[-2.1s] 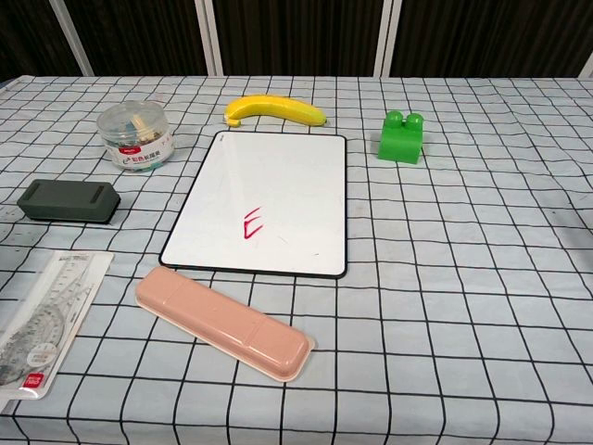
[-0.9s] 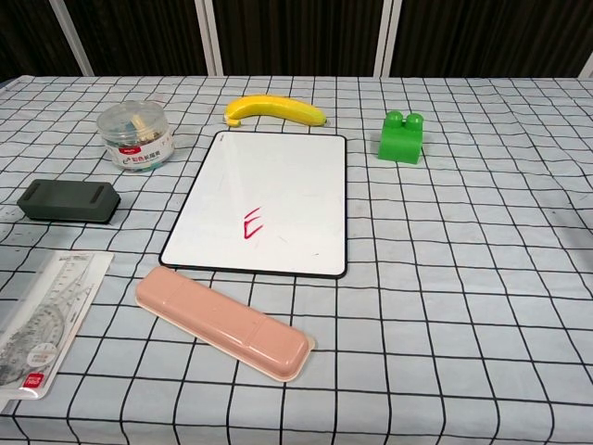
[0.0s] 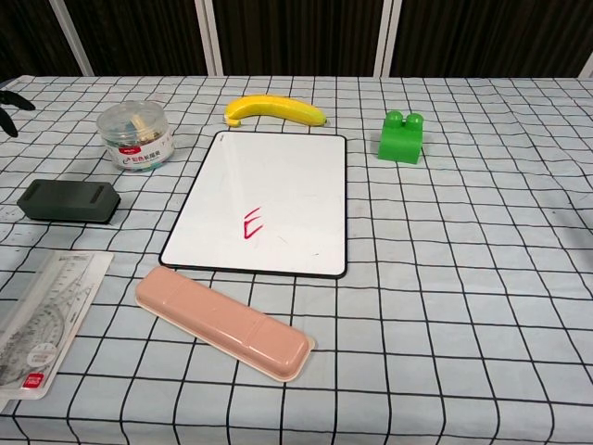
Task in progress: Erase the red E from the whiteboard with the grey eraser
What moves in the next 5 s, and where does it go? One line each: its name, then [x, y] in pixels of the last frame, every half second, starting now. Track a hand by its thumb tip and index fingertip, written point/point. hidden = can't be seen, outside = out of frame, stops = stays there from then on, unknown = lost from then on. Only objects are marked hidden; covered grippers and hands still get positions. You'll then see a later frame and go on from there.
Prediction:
dark grey eraser: [69, 201] [69, 201] [69, 201] [69, 201] [71, 198] [73, 192] [104, 154] [170, 135] [229, 149] [246, 177] [264, 196]
five-fingered robot hand: [0, 181]/[16, 135] [26, 205]/[52, 162] [42, 213]/[65, 173] [51, 217]/[72, 179] [55, 214]/[75, 179] [57, 208]/[78, 175] [84, 170]/[111, 133] [154, 151]/[176, 116] [220, 166]/[233, 131] [235, 194]/[249, 159] [251, 212]/[270, 176]

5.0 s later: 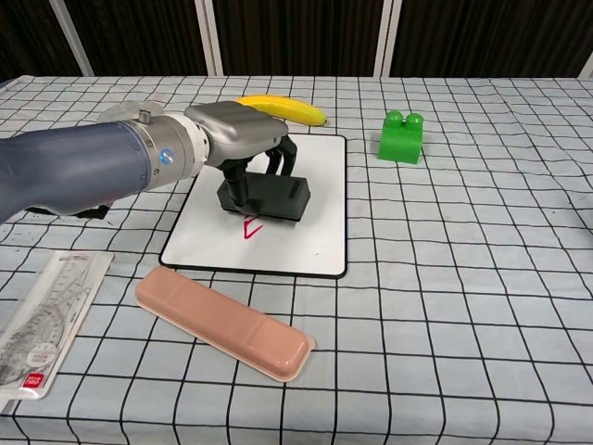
dark grey eraser: [264, 196] [273, 217] [257, 232] [253, 198] [253, 187] [238, 197] [166, 161] [92, 161] [75, 180] [88, 199] [91, 203]
five-fingered robot hand: [251, 212]/[270, 176] [255, 229]/[282, 197] [238, 249]/[266, 211] [238, 215]/[261, 180] [241, 202]/[260, 169] [222, 212]/[248, 178] [147, 179]/[175, 141] [73, 179]/[101, 142] [59, 198]/[89, 159] [76, 217]/[111, 173] [62, 185]/[103, 119]

